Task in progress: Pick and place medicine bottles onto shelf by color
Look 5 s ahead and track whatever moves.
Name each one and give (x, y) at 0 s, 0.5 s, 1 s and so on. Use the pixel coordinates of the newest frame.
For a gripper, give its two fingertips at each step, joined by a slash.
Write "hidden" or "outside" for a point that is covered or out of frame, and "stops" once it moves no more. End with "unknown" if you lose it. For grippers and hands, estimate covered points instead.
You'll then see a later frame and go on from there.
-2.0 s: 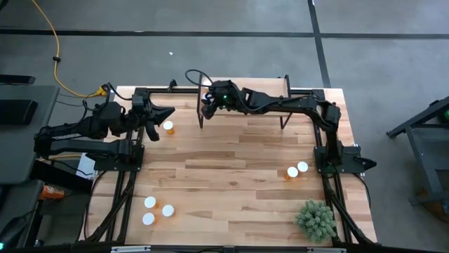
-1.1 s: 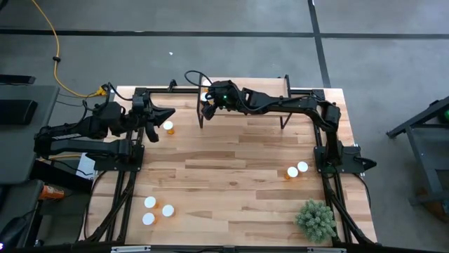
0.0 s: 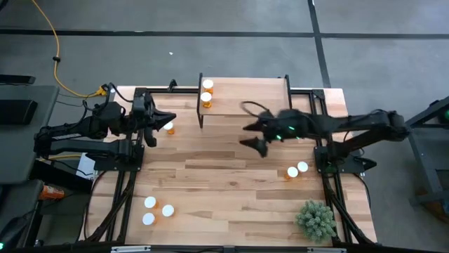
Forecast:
orange bottle with white cap: (291, 173) (291, 173) (291, 173) hidden hidden hidden hidden hidden (229, 102) (223, 122) (218, 128)
robot's left gripper: (177, 116)/(177, 116) (178, 119)/(178, 119) (179, 120)/(179, 120) (179, 120)/(179, 120) (179, 119)/(179, 119) (179, 119)/(179, 119) (179, 118)/(179, 118) (179, 118)/(179, 118) (182, 119)/(182, 119) (196, 119)/(196, 119) (213, 125)/(213, 125)
robot's right gripper: (240, 141)/(243, 129) (252, 136)/(251, 127) (287, 166)/(294, 153) (289, 174)/(299, 165) (287, 178)/(296, 166) (289, 180)/(296, 168) (291, 178)/(296, 170) (263, 157)/(267, 148) (235, 107)/(241, 98) (230, 124)/(234, 116) (221, 134)/(224, 125)

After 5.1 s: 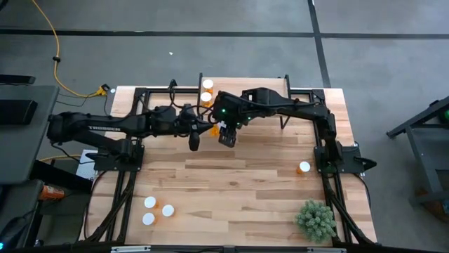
orange bottle with white cap: (217, 129) (216, 127) (216, 117) (217, 94) (219, 70) (212, 75) (212, 77) stops
robot's left gripper: (214, 125)/(214, 125) (215, 126)/(215, 126) (207, 125)/(207, 125) (169, 104)/(169, 104) (155, 98)/(155, 98) stops
robot's right gripper: (220, 134)/(223, 125) (219, 130)/(222, 120) (217, 120)/(220, 110) (213, 89)/(218, 81) (215, 73)/(219, 66) (207, 77)/(211, 71) (207, 80)/(212, 74) (207, 83)/(211, 76) (206, 84)/(211, 76) (210, 80)/(216, 71) (210, 78)/(216, 69)

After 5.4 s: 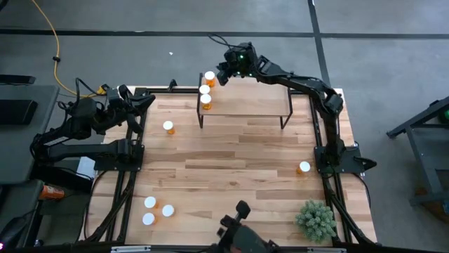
robot's left gripper: (156, 97)/(156, 97) (156, 96)/(156, 96) (156, 96)/(156, 96) (156, 96)/(156, 96) (157, 98)/(157, 98) (157, 98)/(157, 98) (157, 98)/(157, 98) (157, 98)/(157, 98) (157, 98)/(157, 98) (157, 98)/(157, 98) (161, 108)/(161, 108)
robot's right gripper: (217, 67)/(219, 65) (214, 70)/(214, 70) (212, 74)/(212, 74) (210, 80)/(210, 80) (213, 79)/(213, 79) (216, 103)/(216, 103) (214, 106)/(214, 106) (211, 105)/(211, 105) (210, 105)/(210, 105) (222, 112)/(222, 112) (235, 139)/(235, 139)

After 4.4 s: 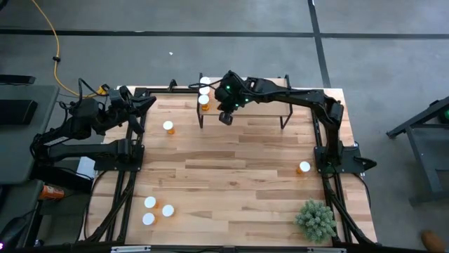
orange bottle with white cap: (303, 168) (303, 168) (303, 168) (303, 168) (303, 168) (303, 168) (300, 167) (285, 157) (258, 134) (242, 112) (236, 91)
robot's left gripper: (157, 98)/(157, 98) (161, 106)/(161, 106) (162, 109)/(162, 110) (162, 109)/(162, 109) (161, 108)/(161, 108) stops
robot's right gripper: (218, 110)/(218, 110) (232, 134)/(232, 134) (243, 135)/(243, 135) (284, 151)/(289, 145) (297, 171)/(311, 164) (297, 169)/(310, 165) (299, 169)/(307, 167) (276, 157)/(284, 154) (250, 135)/(257, 130) (244, 114)/(251, 108) (237, 94)/(244, 89)

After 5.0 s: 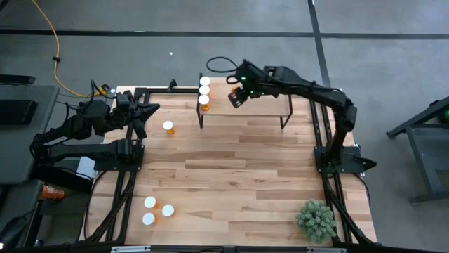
orange bottle with white cap: (236, 91) (236, 110) (227, 127) (223, 137) (224, 138) (224, 115) (223, 85) (220, 85) (217, 85) stops
robot's left gripper: (161, 106)/(161, 106) (169, 112)/(169, 112) (202, 128)/(202, 128) (217, 136)/(217, 136) (219, 140)/(219, 140) (202, 128)/(202, 128) (178, 110)/(178, 110) (184, 113)/(184, 113) stops
robot's right gripper: (237, 94)/(244, 89) (237, 113)/(242, 107) (229, 135)/(232, 127) (224, 140)/(226, 132) (221, 139)/(224, 130) (222, 115)/(226, 106) (221, 87)/(228, 82) (217, 88)/(223, 83) (215, 90)/(222, 84) (214, 89)/(222, 83) (215, 94)/(222, 86)

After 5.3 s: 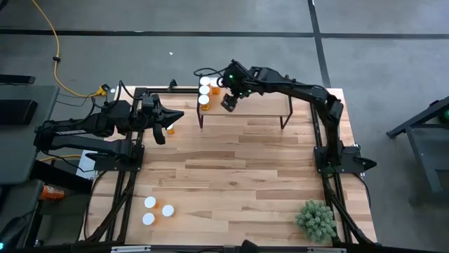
robot's left gripper: (184, 113)/(184, 113) (185, 116)/(185, 116) (185, 117)/(185, 117) (185, 118)/(185, 118) (184, 119)/(184, 119) (174, 116)/(174, 118) (176, 118)/(178, 131) (165, 117)/(174, 129) (165, 118)/(175, 127) (164, 121)/(174, 129) (166, 122)/(174, 129)
robot's right gripper: (225, 100)/(231, 91) (244, 119)/(250, 110) (248, 139)/(250, 129) (247, 143)/(248, 131) (247, 142)/(248, 133) stops

